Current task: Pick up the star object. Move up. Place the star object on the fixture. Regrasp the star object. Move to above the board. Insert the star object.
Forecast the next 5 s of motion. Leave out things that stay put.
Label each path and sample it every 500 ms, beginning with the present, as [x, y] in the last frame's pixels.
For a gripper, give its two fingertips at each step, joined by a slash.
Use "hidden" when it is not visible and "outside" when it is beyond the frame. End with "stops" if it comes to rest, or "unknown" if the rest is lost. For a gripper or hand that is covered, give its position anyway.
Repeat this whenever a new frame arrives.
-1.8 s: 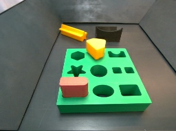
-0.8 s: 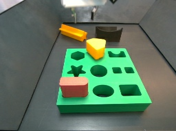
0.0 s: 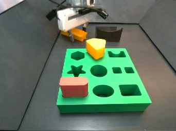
orange star-shaped peg: [73, 33] [74, 34] [75, 34] [75, 32] [74, 23] [73, 12] [72, 2] hidden hidden hidden [109, 1]
gripper: [84, 35]/[74, 41] [82, 39]/[77, 41] [82, 39]/[78, 42] [83, 37]/[78, 39] [83, 28]/[78, 30] [83, 17]/[77, 20] [82, 4]/[76, 6] outside/[82, 1] outside outside [113, 5]/[104, 5]

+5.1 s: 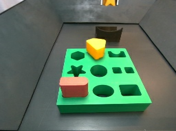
orange star-shaped peg: [109, 1] [110, 3] [109, 6] [110, 13] [110, 20] [110, 24] stops
gripper: [114, 6]/[105, 6] [118, 6]/[109, 6] [118, 6]/[109, 5] [117, 12]/[108, 11] [115, 26]/[107, 26] [121, 25]/[103, 25] [125, 8]/[105, 8] outside outside outside outside

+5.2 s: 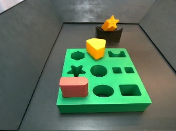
orange star-shaped peg: [110, 24] [110, 24] [110, 24] [110, 24] [110, 24] [110, 24] [109, 24] [106, 7] hidden hidden [94, 1]
gripper: outside outside outside outside [124, 9]/[105, 9] [121, 23]/[104, 24] [114, 25]/[107, 25] [112, 8]/[104, 8] outside outside outside

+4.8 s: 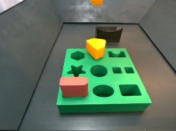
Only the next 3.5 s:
orange star-shaped peg: [97, 0] [89, 2] [82, 4] [77, 9] [74, 24] [74, 33] [74, 48] [74, 59]
gripper: outside outside outside outside [81, 10]/[64, 7] [79, 22]/[65, 18] [79, 43]/[66, 38] [79, 53]/[67, 48]

